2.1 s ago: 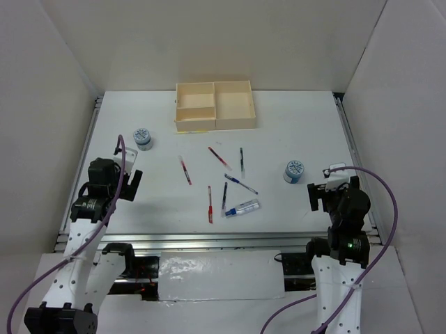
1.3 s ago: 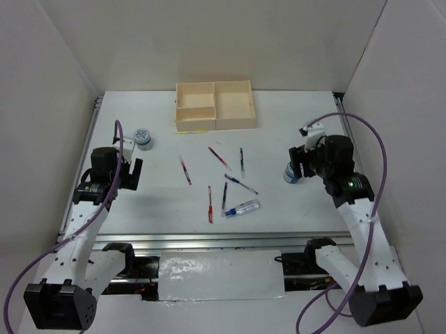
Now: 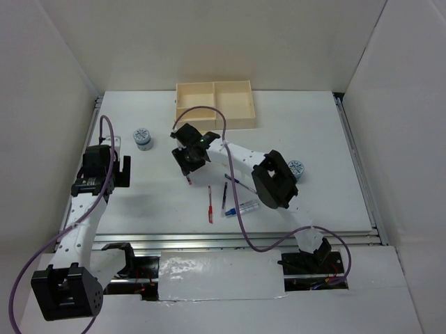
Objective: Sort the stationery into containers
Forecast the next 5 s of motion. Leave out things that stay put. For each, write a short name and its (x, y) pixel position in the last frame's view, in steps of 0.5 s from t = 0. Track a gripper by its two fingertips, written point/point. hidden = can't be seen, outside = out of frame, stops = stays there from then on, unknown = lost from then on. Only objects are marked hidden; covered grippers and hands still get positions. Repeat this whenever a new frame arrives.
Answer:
red gel pen with clear cap: (185, 170) hidden hidden hidden (188, 134) (243, 82) (236, 88) hidden hidden (242, 108) (242, 108)
robot's left gripper: (95, 176)/(122, 177) (95, 177)/(121, 178) (95, 177)/(121, 178) (95, 177)/(121, 178) (96, 177)/(122, 178) (96, 177)/(122, 178) (97, 177)/(122, 178) (97, 177)/(122, 178) (99, 176)/(125, 177) (104, 175)/(129, 178) (105, 174)/(130, 178)
robot's right gripper: (184, 175)/(192, 171) (182, 188)/(187, 184) (182, 186)/(187, 183) (183, 184)/(184, 183) (196, 156)/(197, 156) (245, 100)/(246, 100) (239, 105)/(240, 105) (235, 108)/(247, 107) (210, 131)/(214, 128) (208, 157)/(212, 154) (211, 155)/(216, 151)

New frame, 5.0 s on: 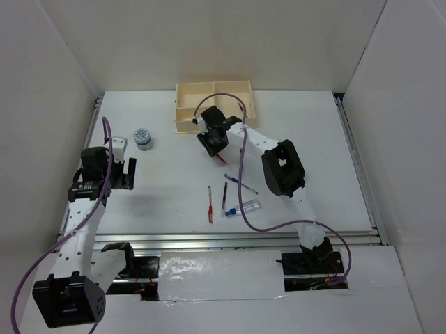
red gel pen with clear cap: (220, 159) (220, 159) (221, 151) (222, 158) (217, 170) (215, 175) (212, 177) (211, 176) (210, 175) (217, 135) (250, 83)
robot's left gripper: (105, 174)/(130, 178) (107, 174)/(132, 178) (122, 158)/(145, 166) (150, 148)/(164, 160) (176, 176)/(186, 189) (182, 178)/(190, 192) (188, 181)/(194, 192) (192, 184)/(195, 190) (193, 187)/(194, 188) (200, 146)/(202, 147) (243, 103)/(245, 103)
robot's right gripper: (211, 156)/(216, 152) (216, 156)/(218, 154) (219, 153)/(219, 153) (229, 167)/(229, 167) (211, 175)/(211, 175) (207, 179)/(207, 179) (203, 181)/(203, 181) (201, 181)/(201, 181) (202, 185)/(199, 175) (252, 159)/(263, 138) (287, 159)/(310, 150)

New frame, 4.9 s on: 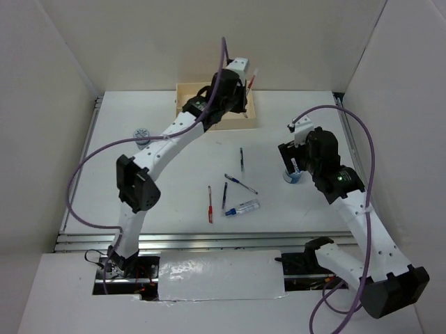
red gel pen with clear cap: (250, 83) hidden hidden hidden (218, 110) stops
dark green gel pen: (242, 162) (242, 162) (242, 162) (242, 162) (242, 162) (240, 163) (236, 139) (243, 168) (238, 176) (232, 177) (228, 177)
robot's left gripper: (242, 100)/(244, 101) (230, 101)/(232, 102) (231, 109)/(233, 109) (222, 100)/(235, 101) (169, 66)/(188, 64) (168, 104)/(185, 104) (169, 115)/(181, 117) (190, 153)/(196, 164) (200, 173)/(206, 182) (203, 177)/(208, 185) (207, 184)/(209, 187)
robot's right gripper: (288, 157)/(311, 147) (276, 162)/(296, 157) (263, 160)/(281, 158) (252, 159)/(267, 157) (238, 161)/(247, 161) (238, 162)/(239, 162) (239, 141)/(239, 141) (244, 167)/(244, 167) (234, 176)/(234, 176) (229, 177)/(229, 177) (224, 178)/(224, 178)

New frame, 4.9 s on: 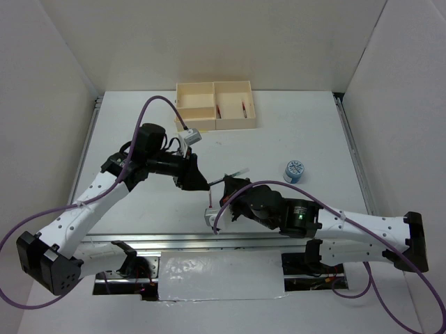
dark green gel pen: (229, 177) (228, 176) (230, 109) (233, 81) (235, 85) (244, 107) (247, 109) (248, 109) (248, 109) (248, 109) hidden
blue ballpoint pen: (241, 184) hidden (241, 184) (241, 184) (241, 184) (241, 184) (241, 184) (241, 184) (241, 180) (248, 134) (243, 122)
robot's left gripper: (207, 183)/(210, 188) (208, 184)/(208, 185) (219, 122)/(220, 123) (232, 97)/(233, 97) (230, 100)/(231, 100) (227, 99)/(243, 101) (158, 65)/(182, 66) (142, 128)/(164, 132) (149, 137)/(169, 141) (192, 148)/(208, 155) (205, 143)/(219, 149)
robot's right gripper: (224, 178)/(224, 178) (227, 183)/(225, 166) (269, 176)/(285, 155) (281, 169)/(301, 162) (269, 172)/(288, 165) (265, 173)/(281, 167) (238, 188)/(244, 181) (234, 184)/(239, 178) (238, 178)/(238, 178) (250, 119)/(250, 119) (244, 114)/(244, 114)

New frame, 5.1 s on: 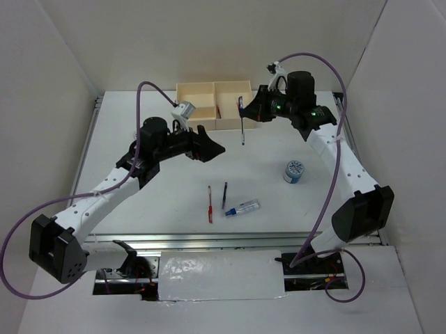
blue ballpoint pen: (242, 121) (237, 121) (237, 113) (242, 90) (230, 88) hidden (229, 109) stops
robot's left gripper: (211, 142)/(225, 148) (227, 145)/(239, 150) (237, 142)/(237, 142) (242, 115)/(242, 115) (229, 99)/(230, 99) (223, 107)/(236, 110) (205, 80)/(212, 97) (206, 188)/(196, 199) (213, 195)/(203, 200) (214, 194)/(207, 197) (208, 199)/(207, 199)
robot's right gripper: (242, 113)/(242, 113) (236, 114)/(236, 114) (235, 114)/(235, 114) (253, 105)/(265, 107) (275, 140)/(290, 139) (275, 147)/(291, 145) (275, 151)/(291, 148) (273, 157)/(288, 153) (275, 158)/(290, 154) stops

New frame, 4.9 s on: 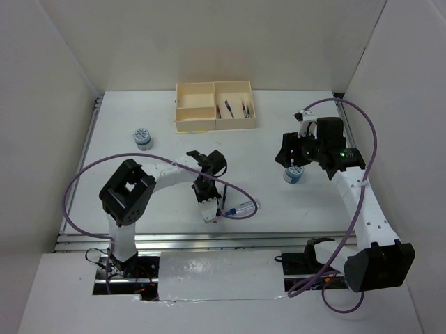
red ballpoint pen: (210, 205) (215, 166) (203, 105) (202, 99) (209, 103) (216, 101) (229, 83) (237, 88) (238, 95) (236, 103) (234, 108)
robot's left gripper: (208, 197)/(207, 198) (213, 153)/(213, 154) (208, 115)/(208, 115) (207, 111)/(208, 110) (212, 115)/(213, 114) (218, 120)/(219, 120) (186, 111)/(196, 103) (157, 131)/(175, 131) (160, 145)/(179, 145) (171, 157)/(189, 160) (205, 174)/(218, 179)
robot's right gripper: (277, 159)/(290, 155) (274, 145)/(286, 142) (246, 138)/(250, 136) (226, 133)/(228, 133) (216, 131)/(219, 131) (214, 130)/(215, 130) (225, 117)/(226, 117) (239, 106)/(240, 106) (238, 108)/(240, 108) (237, 107)/(245, 107) (265, 97)/(274, 97)

